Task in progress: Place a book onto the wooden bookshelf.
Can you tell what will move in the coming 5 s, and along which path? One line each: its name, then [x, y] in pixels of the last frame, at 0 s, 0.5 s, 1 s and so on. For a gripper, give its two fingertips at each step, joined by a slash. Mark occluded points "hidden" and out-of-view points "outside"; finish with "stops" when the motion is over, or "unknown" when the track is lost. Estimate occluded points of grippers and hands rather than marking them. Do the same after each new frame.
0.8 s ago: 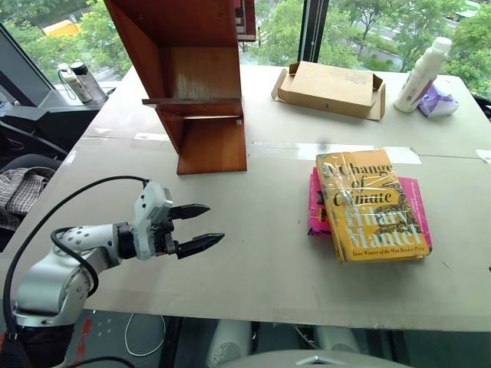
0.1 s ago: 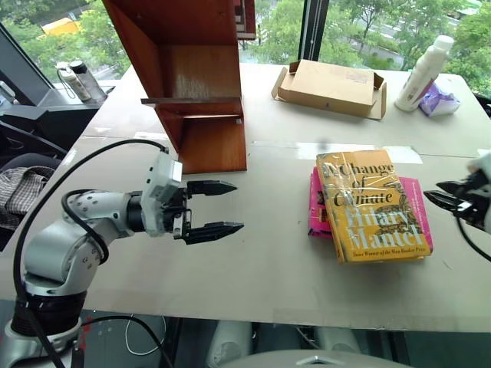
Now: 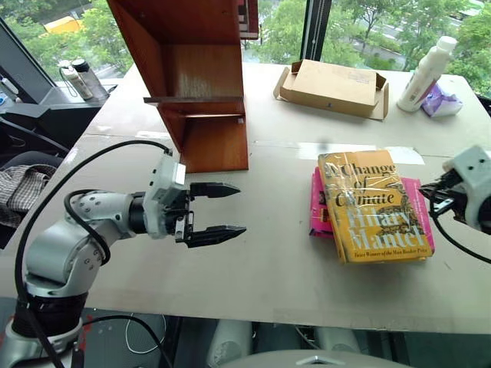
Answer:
yellow hardcover book: [370, 205] [358, 208] [348, 211] [344, 212] [344, 212] [344, 211] [343, 210] [338, 190] [319, 147] [300, 35] [227, 49]
left gripper: [241, 190]/[247, 228] [243, 198]/[252, 235] [243, 201]/[255, 232] [266, 201]/[268, 220] [298, 200]/[288, 208] [317, 200]/[305, 208] [315, 201]/[307, 207] [308, 185]/[302, 190] [290, 154]/[283, 160] [290, 44]/[280, 54] [204, 37]/[202, 55]
right gripper: [421, 186]/[418, 190] [392, 192]/[390, 195] [416, 189]/[405, 200] [427, 202]/[409, 230] [445, 222]/[422, 263] [472, 222]/[451, 262] [461, 209]/[448, 253] [453, 192]/[445, 237] [450, 158]/[437, 196] [446, 130]/[431, 165] [435, 109]/[418, 145]

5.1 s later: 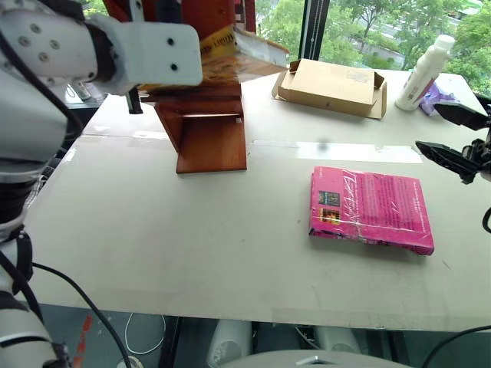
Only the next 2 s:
yellow hardcover book: [210, 60] [199, 73] [190, 84] [196, 85] [196, 85]
left gripper: [183, 42]/[183, 61] [189, 58]/[189, 80] [189, 55]/[198, 111] [226, 129]/[244, 178] [222, 169]/[249, 193]
right gripper: [433, 105]/[415, 142] [441, 111]/[423, 148] [452, 112]/[433, 149] [458, 89]/[443, 127] [474, 127]/[457, 159]

